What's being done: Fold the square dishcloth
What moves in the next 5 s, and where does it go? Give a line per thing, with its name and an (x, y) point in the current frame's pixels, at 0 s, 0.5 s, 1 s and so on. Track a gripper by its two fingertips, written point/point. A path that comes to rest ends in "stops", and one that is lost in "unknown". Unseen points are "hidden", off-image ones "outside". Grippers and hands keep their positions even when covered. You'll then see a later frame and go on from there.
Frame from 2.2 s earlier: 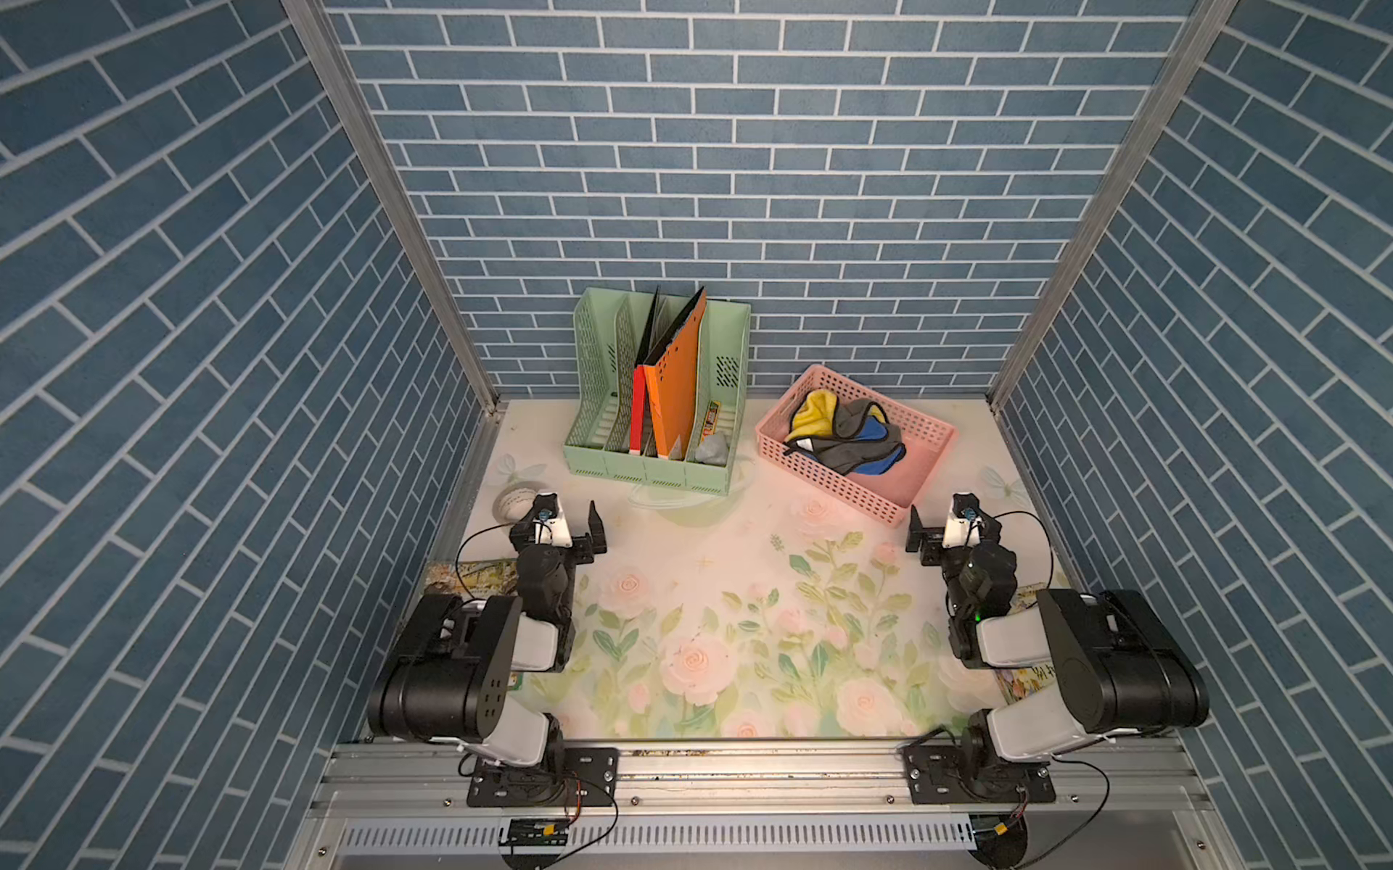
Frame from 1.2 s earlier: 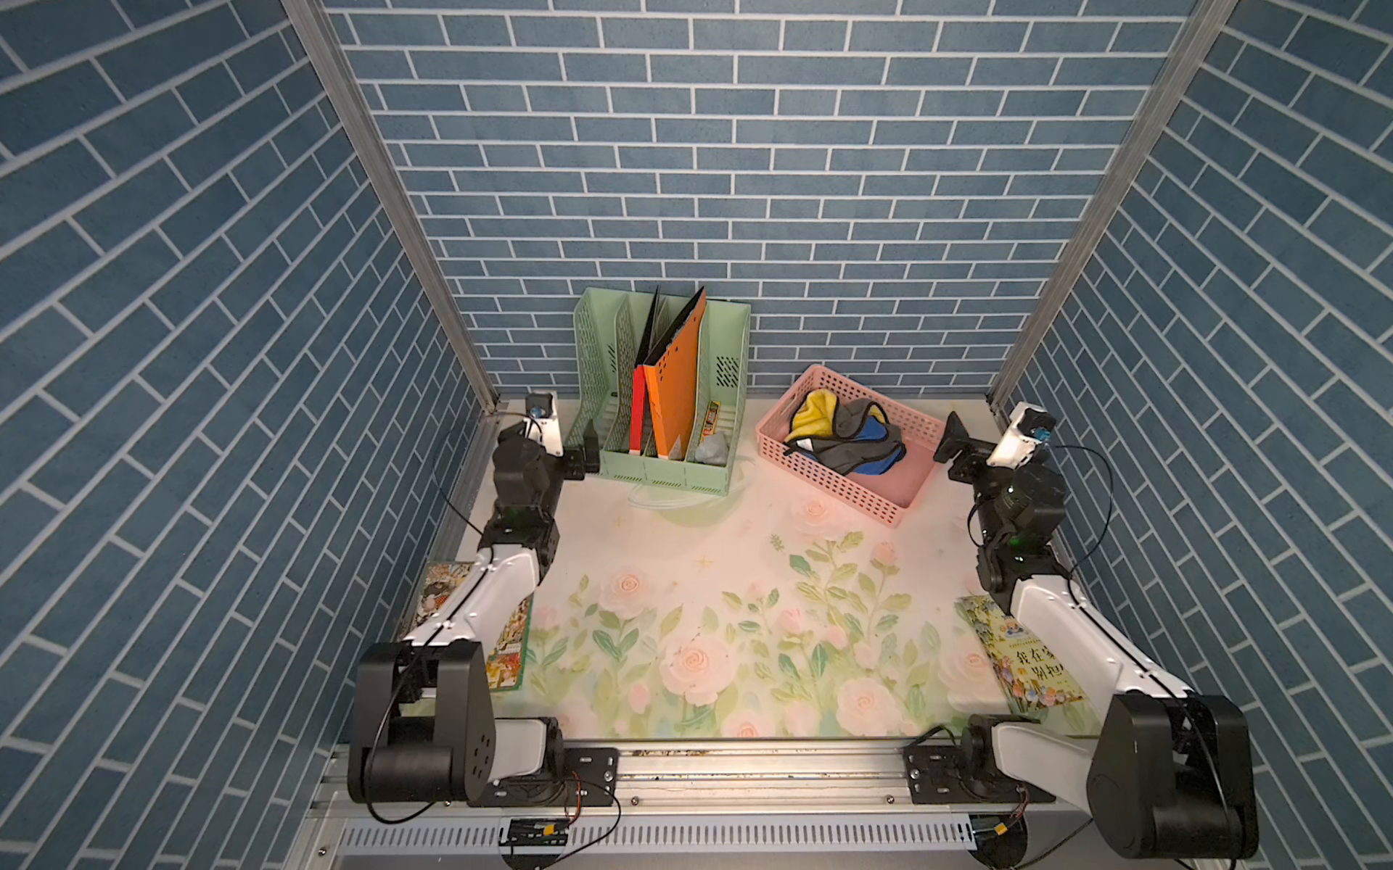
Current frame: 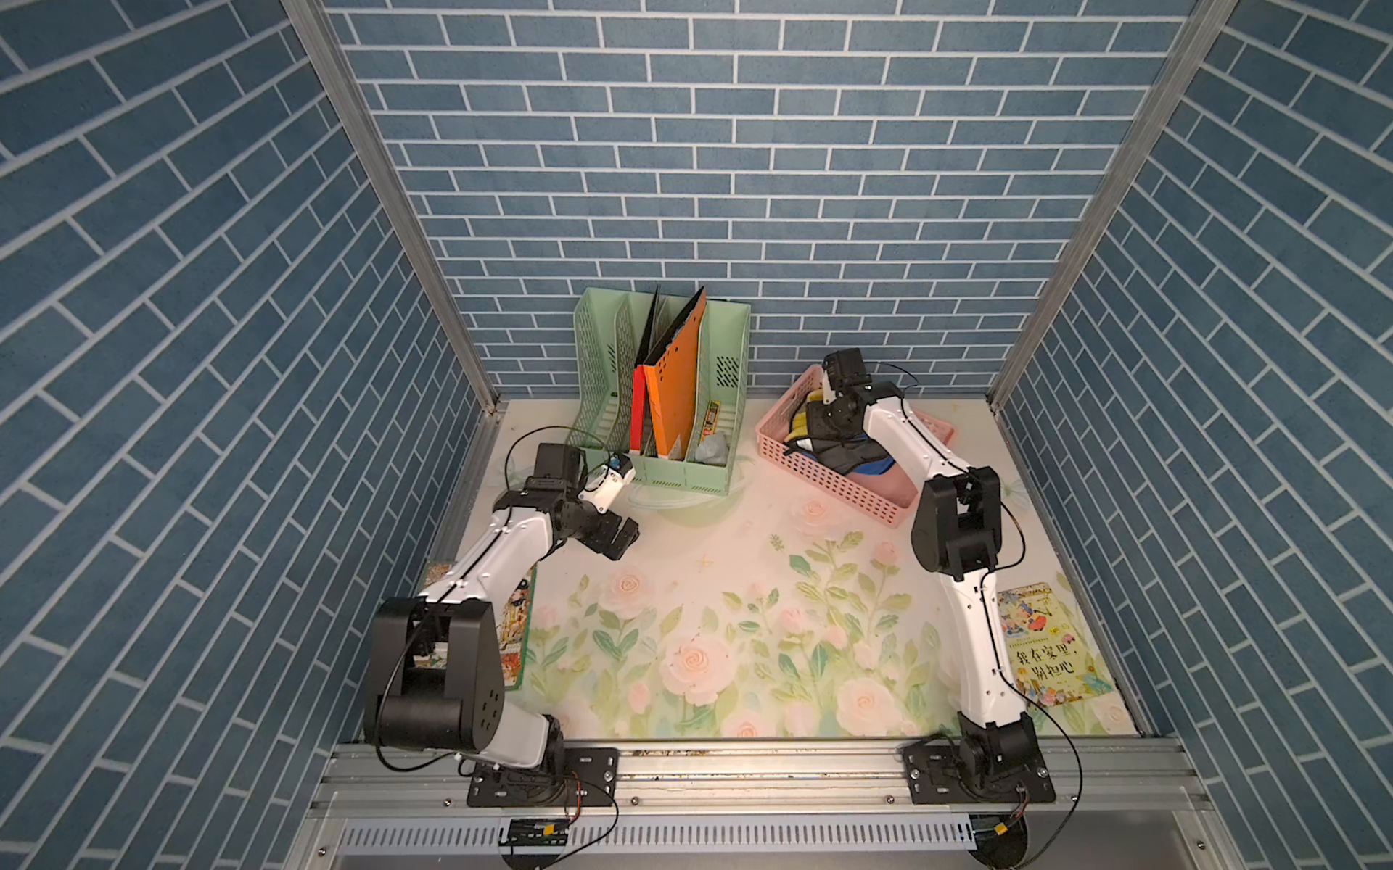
yellow and gray dishcloth: (829, 418) (829, 418) (825, 409) (779, 374) (750, 477) (720, 581) (714, 601) (705, 618) (710, 605) (710, 565) (709, 523)
robot's left gripper: (596, 509)/(636, 536) (601, 510)/(641, 538) (603, 509)/(643, 538) (608, 472)/(650, 503) (601, 457)/(645, 489) (638, 508)/(669, 542) (668, 524)/(683, 567) (688, 543)/(687, 592) (673, 594)/(673, 598) (648, 509)/(648, 512) (633, 523)/(633, 526)
robot's right gripper: (808, 424)/(836, 423) (826, 424)/(827, 424) (832, 366)/(833, 366) (791, 309)/(793, 308) (734, 410)/(736, 409) (729, 499)/(730, 497) (733, 528)/(733, 526) (711, 537)/(711, 535) (726, 538)/(726, 536) (778, 488)/(779, 486) (778, 498)/(779, 496)

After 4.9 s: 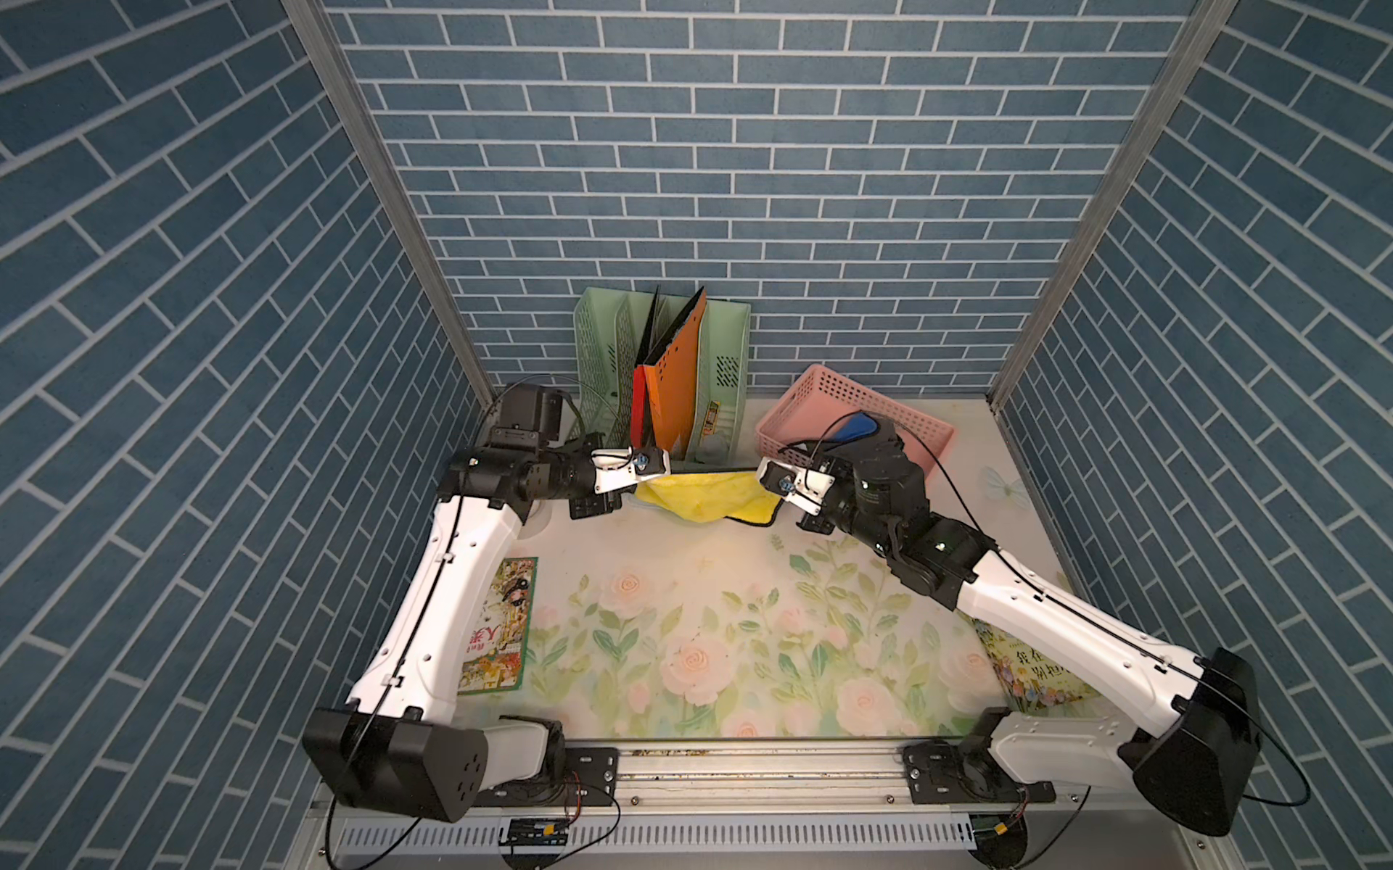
yellow and gray dishcloth: (710, 496) (707, 596) (706, 598) (707, 590) (705, 585) (703, 583) (703, 583) (694, 583) (693, 583) (692, 583) (699, 602)
robot's left gripper: (637, 476)/(637, 479) (623, 636)/(623, 639) (629, 644)/(629, 647) (639, 572)/(640, 575) (635, 574)/(635, 576) (616, 532)/(630, 558) (644, 581)/(653, 602) (621, 571)/(631, 593) (619, 558)/(628, 582) (607, 581)/(615, 601) (619, 558)/(627, 580)
robot's right gripper: (783, 468)/(784, 466) (759, 643)/(760, 641) (762, 640)/(763, 639) (763, 574)/(764, 574) (754, 565)/(757, 561) (766, 530)/(793, 512) (740, 601)/(746, 599) (745, 607)/(755, 604) (732, 641)/(736, 638) (721, 569)/(724, 568) (739, 631)/(742, 630)

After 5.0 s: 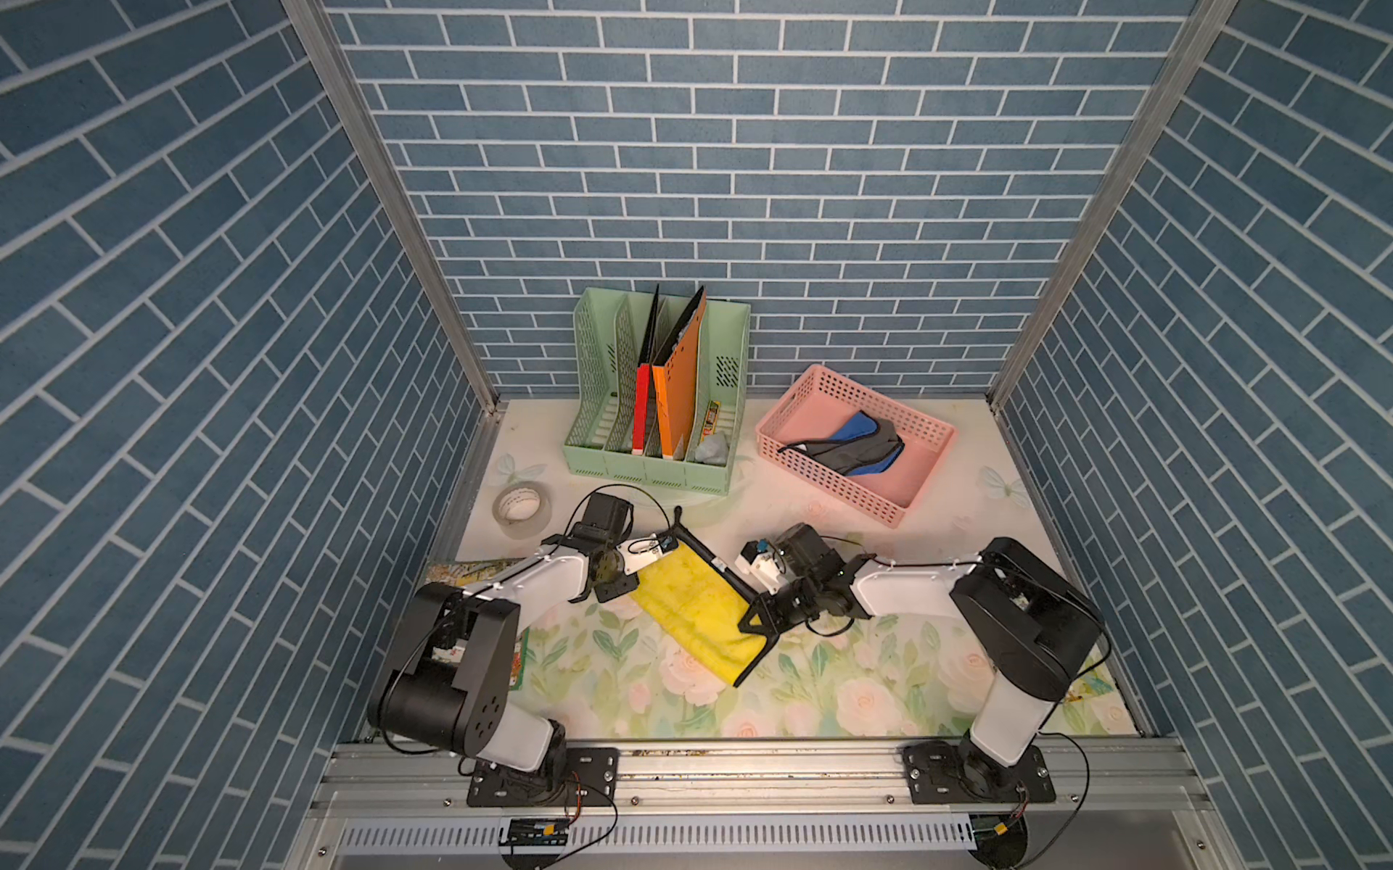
robot's left gripper: (619, 558)/(627, 580) (651, 516)/(659, 545) (649, 543)/(658, 568) (666, 543)/(675, 567) (676, 563)/(683, 586) (675, 554)/(682, 576) (638, 536)/(650, 556) (656, 552)/(664, 572) (658, 557)/(665, 576) (623, 491)/(637, 508) (598, 509)/(610, 530)
robot's right gripper: (739, 631)/(742, 630) (721, 644)/(734, 626) (765, 692)/(749, 647) (764, 698)/(744, 670) (749, 680)/(744, 670) (716, 650)/(715, 648) (720, 654)/(719, 651) (708, 626)/(708, 624) (697, 580)/(697, 577) (698, 573)/(699, 571) (692, 568)/(693, 566)

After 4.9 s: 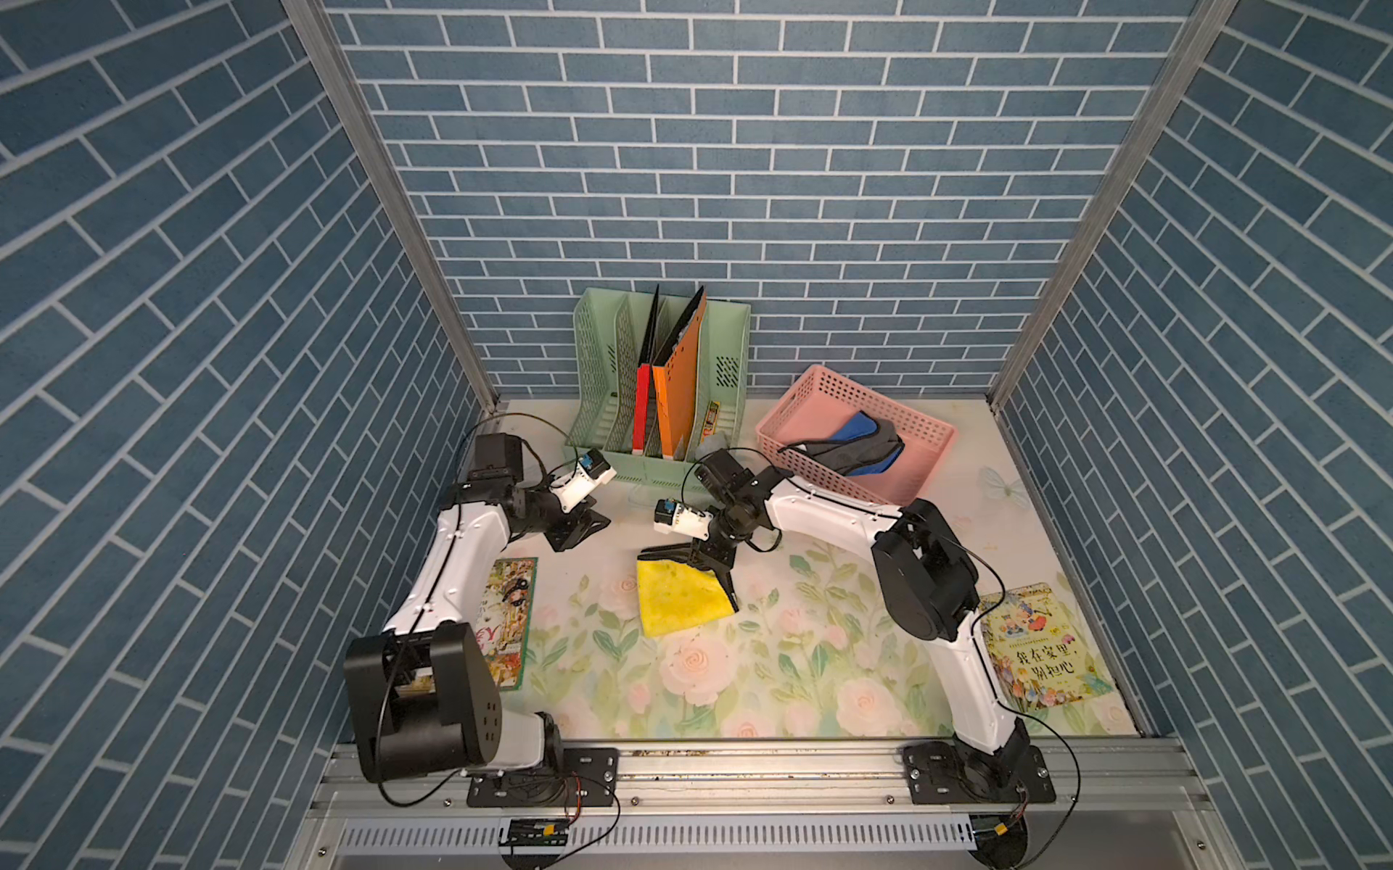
robot's left gripper: (595, 504)/(608, 523) (637, 551)/(644, 576) (651, 549)/(657, 573) (642, 563)/(649, 584) (642, 560)/(649, 582) (642, 563)/(649, 584) (641, 565)/(647, 587) (642, 564)/(649, 587) (662, 569)/(667, 593) (655, 591)/(660, 615) (652, 569)/(659, 591)
robot's right gripper: (691, 564)/(691, 563) (692, 569)/(693, 568) (699, 564)/(701, 561) (699, 544)/(707, 536) (689, 592)/(693, 588) (691, 546)/(696, 543) (701, 525)/(707, 523) (695, 593)/(699, 592) (692, 584)/(696, 583) (702, 616)/(705, 615) (714, 569)/(732, 566)

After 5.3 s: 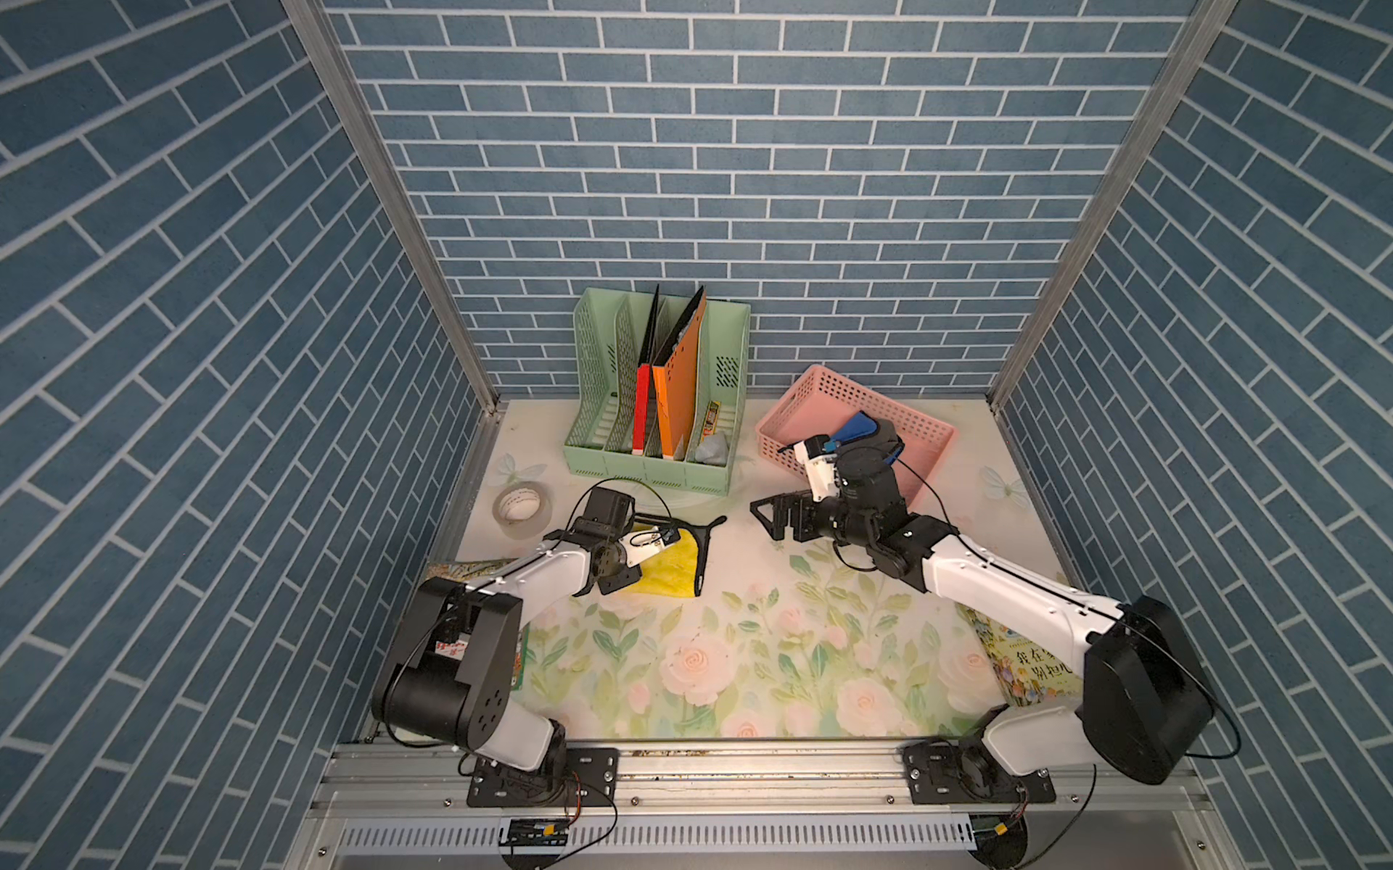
yellow and gray dishcloth: (662, 559) (657, 560) (638, 552) (601, 530) stops
blue and gray dishcloth: (853, 446) (853, 446) (853, 446) (853, 446) (853, 446) (853, 446) (857, 434) (829, 411) (758, 425) (726, 509) (741, 548)
robot's left gripper: (621, 548)/(629, 571) (662, 520)/(670, 543) (664, 555)/(671, 577) (606, 526)/(617, 546) (629, 494)/(647, 526) (624, 510)/(642, 543) (624, 507)/(642, 539) (628, 488)/(651, 518) (641, 452)/(672, 485) (627, 467)/(655, 496) (677, 547)/(690, 580)
robot's right gripper: (752, 507)/(792, 499) (837, 476)/(890, 477) (844, 482)/(899, 485) (889, 452)/(941, 463) (887, 443)/(916, 453) (881, 447)/(897, 454) (889, 425)/(890, 426) (843, 312)/(844, 313) (770, 324)/(771, 324) (713, 453)/(713, 453) (803, 505)/(827, 504)

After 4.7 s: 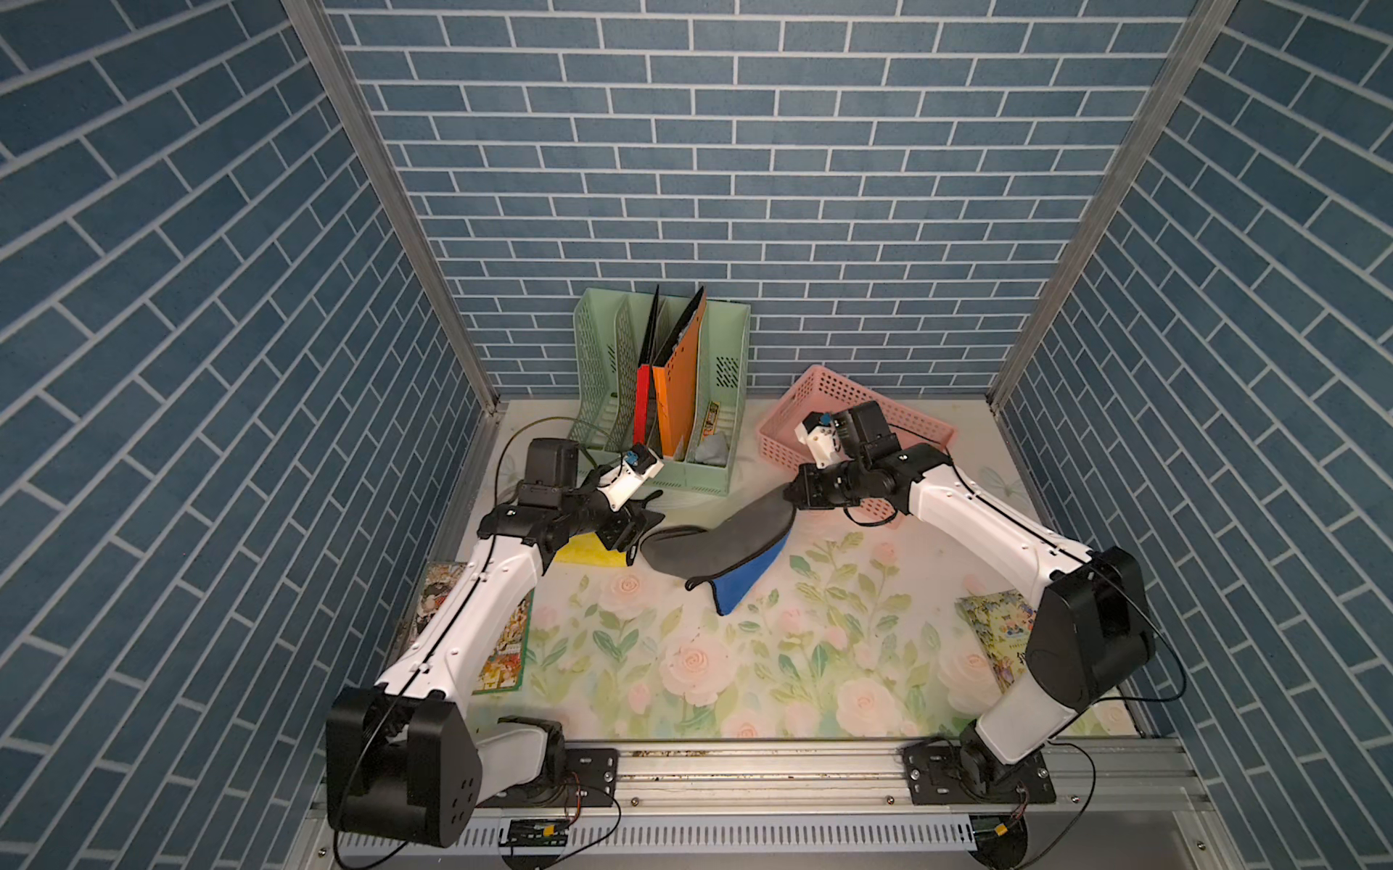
blue and gray dishcloth: (727, 548) (751, 548) (742, 548) (742, 548) (734, 541) (741, 529) (754, 522) (757, 508) stops
robot's left gripper: (638, 486)/(662, 517) (673, 548)/(684, 578) (636, 518)/(651, 544) (609, 527)/(625, 552) (630, 539)/(644, 567) (678, 568)/(683, 600) (685, 532)/(694, 562) (696, 511)/(698, 515) (708, 539)/(710, 562) (713, 543)/(712, 568) (716, 537)/(716, 548)
robot's right gripper: (783, 495)/(784, 495) (805, 496)/(841, 490) (735, 592)/(751, 563) (715, 560)/(715, 559) (741, 516)/(741, 515) (792, 485)/(793, 484) (801, 462)/(802, 462) (814, 431)/(814, 431) (815, 428)/(816, 428) (818, 427)/(818, 427) (818, 439)/(819, 439)

